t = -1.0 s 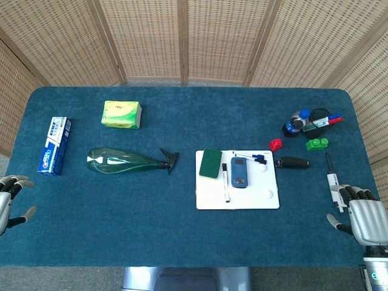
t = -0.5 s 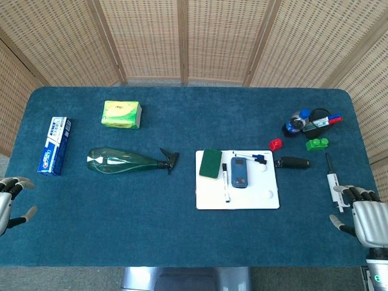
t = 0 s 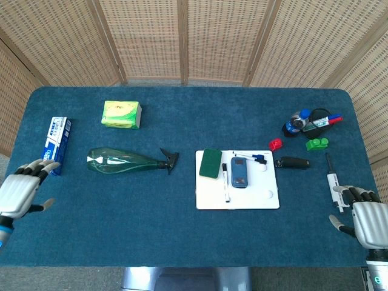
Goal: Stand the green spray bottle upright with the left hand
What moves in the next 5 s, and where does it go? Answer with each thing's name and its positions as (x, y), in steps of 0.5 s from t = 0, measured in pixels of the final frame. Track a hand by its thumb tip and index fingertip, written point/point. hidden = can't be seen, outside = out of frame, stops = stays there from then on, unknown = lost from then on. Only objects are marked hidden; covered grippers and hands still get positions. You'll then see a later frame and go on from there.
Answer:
green spray bottle: (126, 161) (126, 161) (126, 161) (126, 161) (126, 161) (126, 161) (125, 159) (131, 155) (139, 149) (132, 150) (132, 156)
left robot hand: (54, 199)/(59, 164) (90, 178)/(102, 145) (120, 176)/(138, 148) (138, 175)/(157, 150) (142, 174)/(159, 149) (143, 173)/(159, 152) (145, 170)/(157, 151) (148, 163)/(156, 140) (149, 154)/(148, 131) (135, 152)/(127, 128) (131, 159)/(119, 133)
right robot hand: (330, 216)/(333, 188) (330, 216)/(333, 189) (335, 217)/(340, 190) (341, 219)/(349, 191) (345, 222)/(352, 194) (349, 222)/(358, 195) (353, 222)/(364, 194) (348, 218)/(359, 191) (345, 217)/(356, 190) (341, 215)/(351, 188) (340, 214)/(350, 187)

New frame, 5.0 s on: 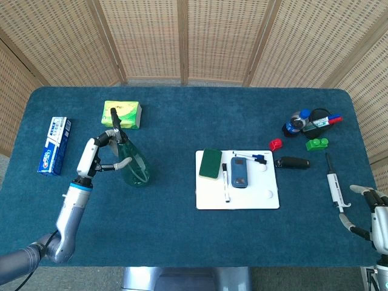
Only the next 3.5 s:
green spray bottle: (132, 156) (134, 165) (134, 168) (133, 169) (131, 170) stops
left robot hand: (131, 159)/(119, 133) (135, 169)/(124, 144) (135, 173)/(127, 149) (133, 173)/(131, 149) (128, 172)/(129, 145) (118, 172)/(122, 142) (100, 177)/(104, 147) (73, 185)/(73, 155)
right robot hand: (340, 214)/(350, 187) (340, 215)/(350, 187) (340, 215)/(350, 187) (340, 214)/(351, 187) (339, 214)/(351, 187) (338, 213)/(349, 186) (337, 212)/(346, 184) (337, 208)/(345, 180)

